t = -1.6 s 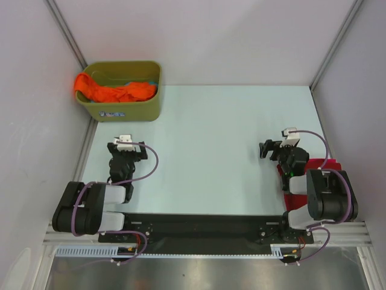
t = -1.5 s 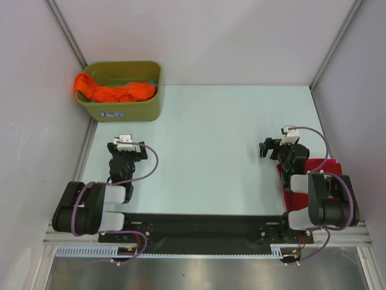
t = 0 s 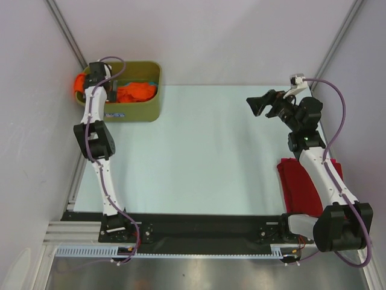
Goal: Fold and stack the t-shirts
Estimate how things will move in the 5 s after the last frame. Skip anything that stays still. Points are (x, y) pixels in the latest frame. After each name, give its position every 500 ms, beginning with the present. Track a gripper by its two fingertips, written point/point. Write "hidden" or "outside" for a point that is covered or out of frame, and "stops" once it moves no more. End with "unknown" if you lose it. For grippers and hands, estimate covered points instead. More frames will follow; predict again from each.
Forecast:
orange t-shirt: (115, 91) (114, 91) (114, 90) (138, 100) (178, 124) (195, 160) (195, 170) (199, 168) (209, 162) (211, 160) (215, 156)
robot's left gripper: (90, 99)/(109, 102) (96, 98)/(110, 101) (104, 97)/(104, 97) (114, 28)/(114, 28) (150, 28)/(150, 28) (185, 111)/(185, 111) (166, 112)/(180, 123) (145, 126)/(162, 133) (164, 134)/(174, 142) (180, 131)/(186, 140) (185, 137)/(185, 137)
robot's right gripper: (248, 98)/(264, 96) (240, 87)/(257, 84) (238, 81)/(256, 78) (228, 91)/(245, 86) (228, 97)/(246, 88) (240, 118)/(259, 114) (216, 180)/(229, 169) (223, 188)/(223, 188) (246, 146)/(252, 145) (243, 159)/(255, 161) (241, 184)/(250, 187)

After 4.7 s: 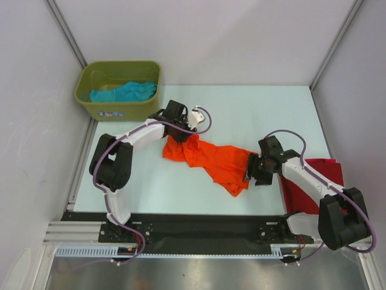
orange t-shirt: (211, 160) (218, 151) (226, 143) (225, 130) (221, 131) (219, 136) (216, 133) stops
olive green plastic bin: (118, 91) (118, 91) (118, 91) (118, 91) (118, 91) (118, 91) (117, 91) (114, 94) stops
robot's left gripper: (183, 135)/(186, 140) (185, 135)/(185, 135) (168, 107)/(168, 107) (116, 69)/(116, 69) (94, 77)/(94, 77) (151, 84)/(151, 84) (164, 86)/(164, 86) (156, 76)/(171, 84) (170, 90)/(180, 100) (152, 140)/(155, 155) (153, 151)/(153, 151)
robot's right gripper: (243, 180)/(255, 183) (245, 183)/(245, 183) (271, 133)/(271, 133) (337, 88)/(337, 88) (362, 72)/(362, 72) (280, 59)/(280, 59) (260, 71)/(260, 71) (256, 68)/(266, 74) (265, 97)/(278, 102) (255, 169)/(266, 174) (257, 171)/(257, 171)

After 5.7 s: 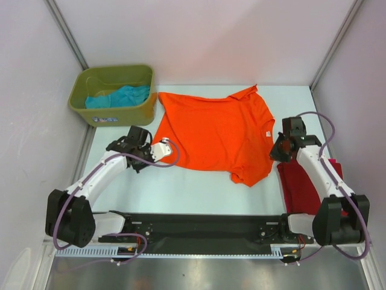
orange t-shirt: (216, 135) (216, 135) (216, 135) (216, 134) (214, 135) (214, 135) (214, 135) (214, 137) (213, 141) stops
robot's left gripper: (143, 165)/(143, 165) (145, 150)/(149, 164) (150, 153)/(150, 153) (145, 158)/(145, 158) (145, 155)/(145, 155) (146, 158)/(146, 158) (146, 158)/(146, 158) (145, 161)/(145, 161) (139, 172)/(139, 172) (138, 178)/(138, 178) (137, 177)/(137, 177)
robot's right gripper: (272, 158)/(272, 158) (263, 176)/(272, 182) (261, 178)/(261, 178) (270, 167)/(270, 167) (268, 152)/(268, 152) (270, 157)/(278, 160) (265, 176)/(273, 181) (266, 176)/(266, 176) (271, 169)/(271, 169) (268, 181)/(276, 188) (264, 182)/(271, 187)

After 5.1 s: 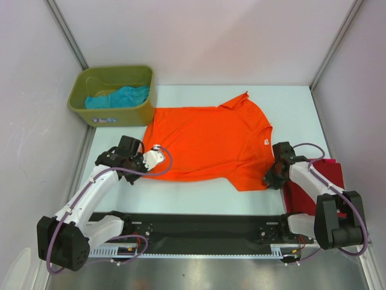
robot's left gripper: (137, 177)/(137, 177) (137, 178)/(137, 178) (133, 189)/(133, 189) (140, 166)/(140, 166) (143, 150)/(143, 150) (143, 151)/(143, 151) (139, 144)/(145, 153) (140, 159)/(145, 168) (140, 166)/(141, 167) (135, 163)/(135, 163) (136, 176)/(136, 178)
robot's right gripper: (264, 184)/(268, 186) (266, 180)/(266, 180) (280, 173)/(280, 173) (272, 149)/(272, 149) (263, 137)/(263, 137) (258, 128)/(258, 128) (253, 127)/(262, 128) (267, 159)/(276, 162) (271, 174)/(274, 177) (279, 174)/(279, 174) (283, 176)/(283, 176)

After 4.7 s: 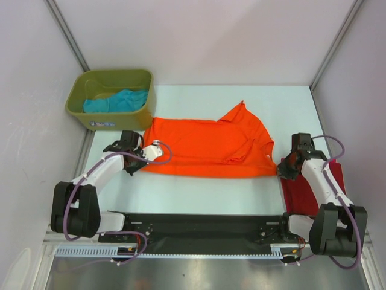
olive green plastic bin: (111, 100) (110, 103) (110, 103) (112, 95) (113, 91) (115, 88) (115, 91) stops
teal t-shirt: (116, 102) (116, 106) (116, 106) (118, 97) (119, 93) (120, 90) (121, 93) stops
robot's left gripper: (135, 169)/(135, 169) (132, 165)/(138, 180) (123, 118)/(133, 135) (123, 113)/(127, 124) (112, 111)/(118, 126) (109, 108)/(116, 123) (110, 111)/(117, 127) (133, 142)/(135, 159) (142, 158)/(143, 175) (143, 144)/(144, 162) (138, 170)/(139, 187)
robot's right gripper: (280, 174)/(280, 174) (282, 179)/(282, 179) (281, 180)/(281, 180) (279, 183)/(279, 183) stops

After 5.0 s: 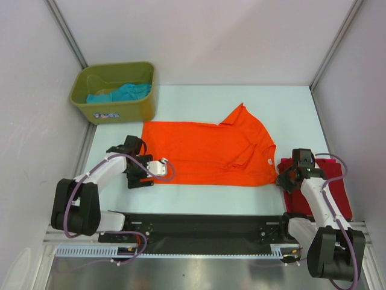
orange t-shirt: (209, 152) (209, 154) (207, 162) (207, 166) stops
olive green plastic bin: (113, 92) (113, 94) (111, 102) (110, 105) (110, 105) (110, 103) (109, 101) (110, 97) (112, 94) stops
teal t-shirt: (120, 94) (119, 96) (117, 104) (116, 107) (116, 107) (116, 105) (115, 104) (115, 100) (118, 96) stops
robot's left gripper: (139, 170)/(139, 187) (136, 177)/(136, 177) (132, 189)/(132, 189) (127, 184)/(129, 199) (111, 115)/(123, 131) (120, 112)/(124, 121) (121, 114)/(122, 117) (118, 108)/(118, 111) (123, 106)/(124, 108) (116, 92)/(122, 110) (120, 103)/(126, 113)
robot's right gripper: (278, 184)/(278, 184) (280, 184)/(280, 184) (281, 191)/(281, 191) (278, 190)/(282, 197) (271, 157)/(281, 168) (255, 123)/(265, 129) (241, 118)/(250, 122) (240, 117)/(249, 121) (240, 116)/(249, 120) (238, 109)/(245, 112) (239, 114)/(239, 114)

